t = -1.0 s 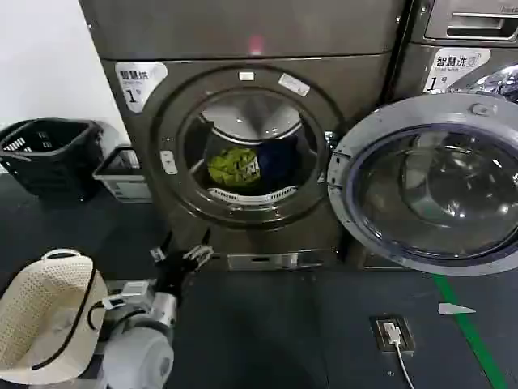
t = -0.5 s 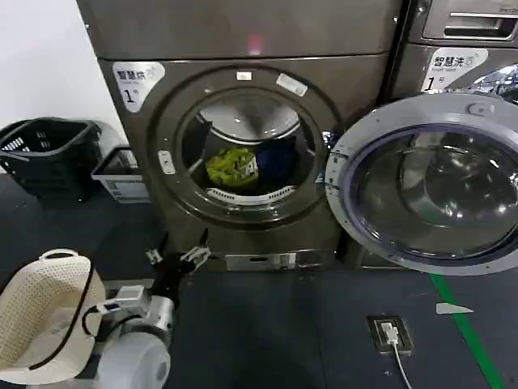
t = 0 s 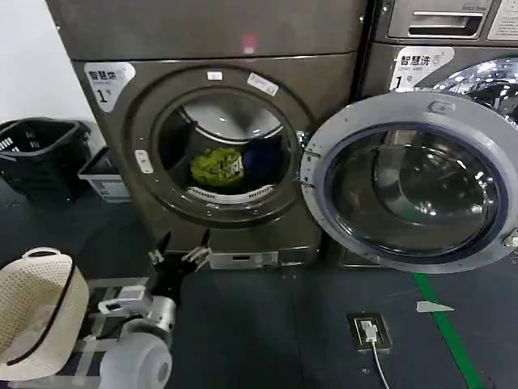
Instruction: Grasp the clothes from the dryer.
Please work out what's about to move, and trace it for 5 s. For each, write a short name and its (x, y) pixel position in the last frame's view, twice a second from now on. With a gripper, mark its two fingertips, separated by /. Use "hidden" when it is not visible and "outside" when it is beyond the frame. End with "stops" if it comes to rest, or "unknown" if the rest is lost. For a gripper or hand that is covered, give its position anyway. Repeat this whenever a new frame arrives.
yellow-green garment: (217, 168) (205, 166) (202, 166) (200, 171) (197, 177) (193, 186) (194, 199) (190, 213) (188, 222) (188, 230) (188, 233)

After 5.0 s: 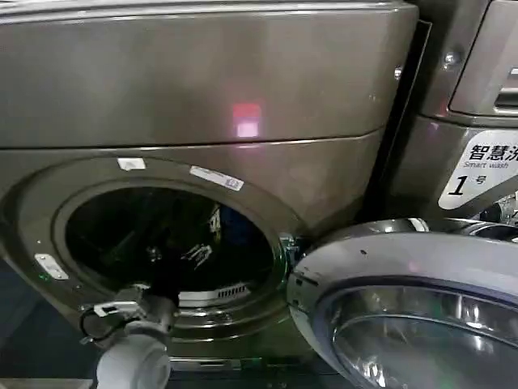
yellow-green garment: (188, 233) (188, 233) (188, 233) (188, 233) (188, 233) (188, 233) (188, 233) (190, 234) (204, 231) (206, 219) (203, 223)
black two-finger gripper: (168, 229)/(207, 225) (178, 203)/(210, 200) (184, 190)/(213, 189) (183, 201)/(212, 198) (186, 220)/(213, 215) (188, 231)/(211, 224) (197, 229)/(205, 226) (199, 229)/(205, 227) (202, 214)/(207, 212) (202, 191)/(208, 190) (195, 199)/(201, 198)

